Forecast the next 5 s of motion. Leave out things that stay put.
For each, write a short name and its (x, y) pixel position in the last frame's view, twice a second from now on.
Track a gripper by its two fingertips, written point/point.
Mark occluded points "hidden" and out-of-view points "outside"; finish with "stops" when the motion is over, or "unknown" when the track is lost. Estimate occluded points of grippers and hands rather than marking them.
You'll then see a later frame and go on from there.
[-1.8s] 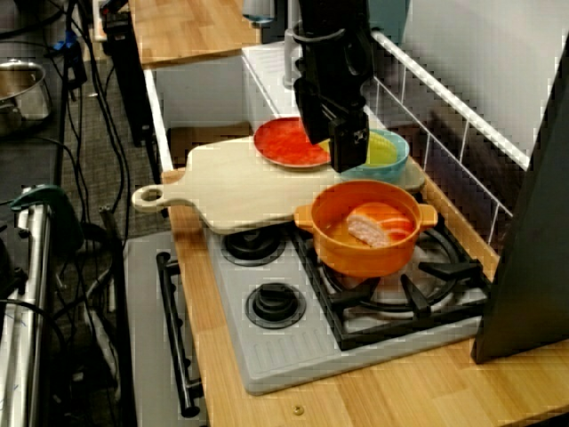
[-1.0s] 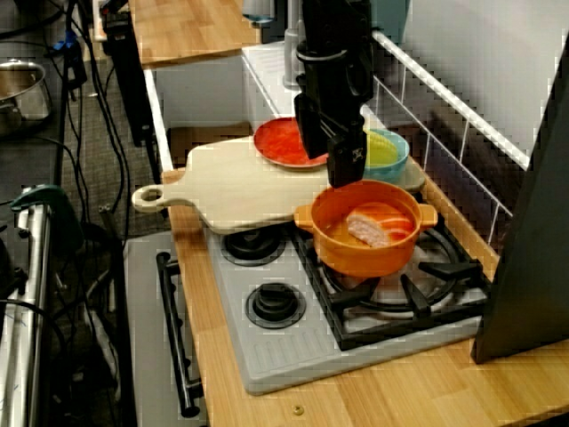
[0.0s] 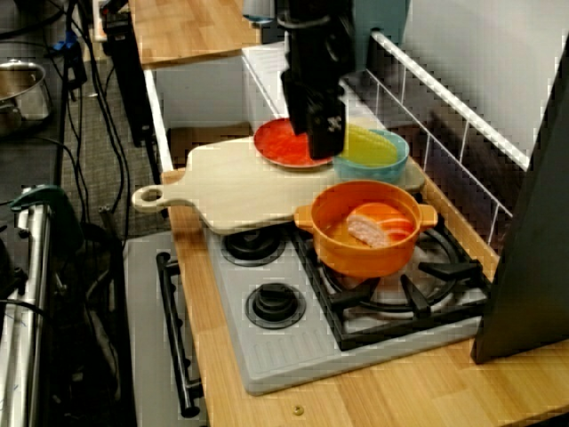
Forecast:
yellow toy corn cob: (357, 144) (357, 144) (357, 144) (357, 144) (357, 144) (357, 145) (357, 146) (357, 146) (356, 146) (354, 143) (352, 126)
black robot gripper: (327, 157)/(302, 133) (315, 154)/(293, 129) (326, 136)/(309, 112) (334, 129)/(320, 105) (347, 136)/(330, 113) (356, 145)/(337, 121) (357, 153)/(338, 125) (352, 151)/(339, 131) (348, 151)/(339, 133) (344, 147)/(337, 130) (342, 128)/(334, 112)

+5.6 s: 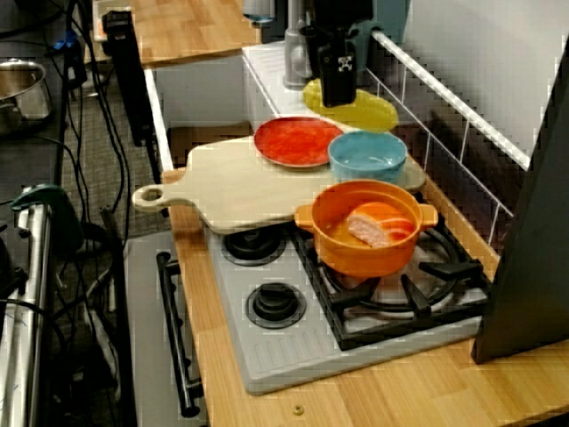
yellow toy corn cob: (350, 107) (309, 99) (279, 87) (278, 76) (281, 83) (279, 101) (278, 120) (276, 134) stops
black robot gripper: (340, 105)/(332, 90) (296, 97)/(289, 82) (266, 86)/(260, 71) (267, 76)/(260, 62) (273, 85)/(265, 71) (276, 102)/(266, 88) (279, 119)/(267, 104) (288, 135)/(273, 118) (317, 146)/(299, 126) (347, 157)/(325, 135) (362, 160)/(339, 138)

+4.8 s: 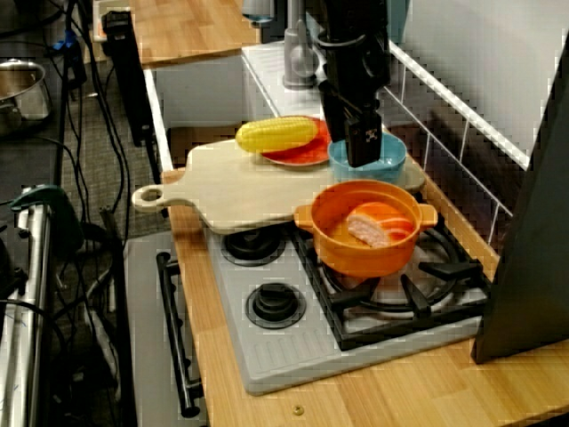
light blue bowl: (367, 159) (368, 159) (368, 159) (368, 160) (367, 160) (367, 159) (367, 158) (363, 155) (358, 152) (348, 149) (331, 149)
black robot gripper: (365, 164)/(340, 140) (358, 157)/(336, 135) (353, 151)/(331, 130) (358, 149)/(334, 127) (363, 146)/(337, 125) (362, 146)/(343, 131) (357, 149)/(350, 142) (352, 144)/(346, 139) (347, 140)/(341, 135) (337, 138)/(332, 133) (321, 137)/(317, 132)

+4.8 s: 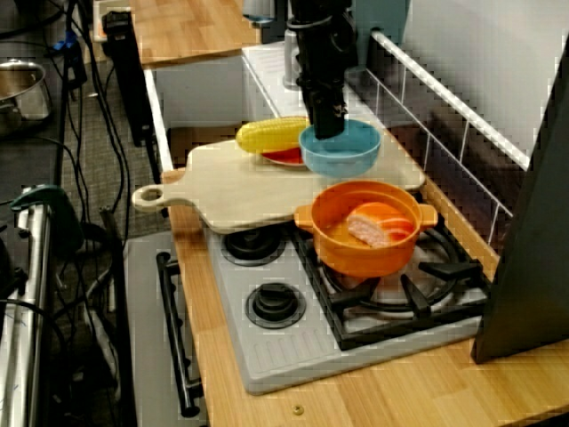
light blue bowl: (340, 149) (318, 151) (296, 156) (274, 161) (256, 163) (243, 163) (241, 165) (242, 169) (242, 172) stops
black robot gripper: (330, 137)/(325, 132) (309, 139)/(305, 133) (290, 142)/(286, 137) (270, 146)/(267, 140) (254, 148)/(250, 142) (241, 147)/(238, 141) (239, 149)/(236, 141) (239, 151)/(236, 142) (240, 153)/(236, 143) (262, 151)/(251, 130) (295, 138)/(282, 115)

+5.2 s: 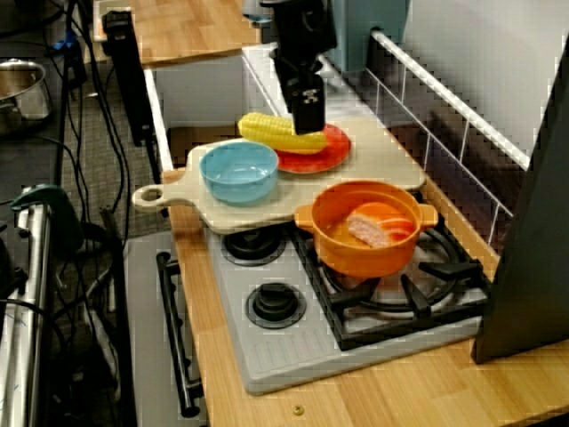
orange pot: (365, 228) (365, 228) (365, 228) (365, 228) (365, 228) (365, 228) (365, 226) (364, 221) (358, 215) (350, 209) (346, 199)
toy salmon sushi: (380, 225) (380, 225) (380, 225) (380, 225) (380, 225) (380, 225) (379, 223) (378, 217) (372, 212) (365, 207) (361, 195)
black robot gripper: (309, 133)/(295, 109) (339, 148)/(320, 124) (354, 169)/(335, 143) (356, 181)/(337, 153) (357, 188)/(339, 160) (358, 194)/(342, 168) (357, 198)/(346, 181) (354, 192)/(348, 183) (348, 186)/(343, 179) (341, 180)/(337, 174) (337, 171)/(332, 164)

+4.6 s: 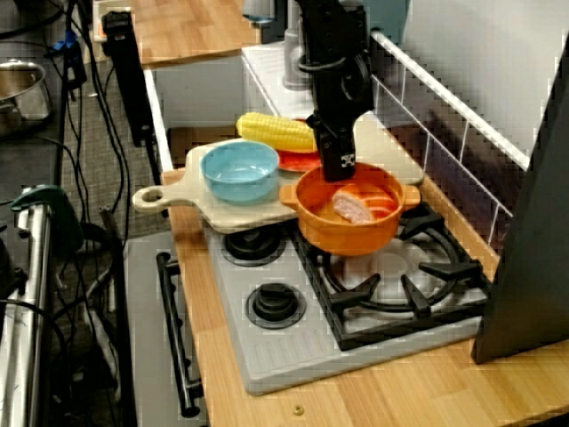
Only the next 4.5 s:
orange pot: (349, 208) (345, 196) (344, 174) (341, 164) (337, 153) (337, 141) (338, 127) (340, 114) (354, 122) (363, 127)
toy salmon sushi: (364, 206) (360, 193) (359, 170) (355, 160) (352, 150) (351, 138) (353, 124) (354, 110) (367, 118) (375, 124)
black robot gripper: (340, 179)/(335, 173) (336, 168)/(331, 162) (333, 148)/(329, 141) (329, 138)/(325, 132) (325, 129)/(321, 123) (324, 118)/(319, 111) (324, 105)/(320, 98) (325, 92)/(320, 85) (338, 99)/(334, 93) (347, 103)/(342, 97)

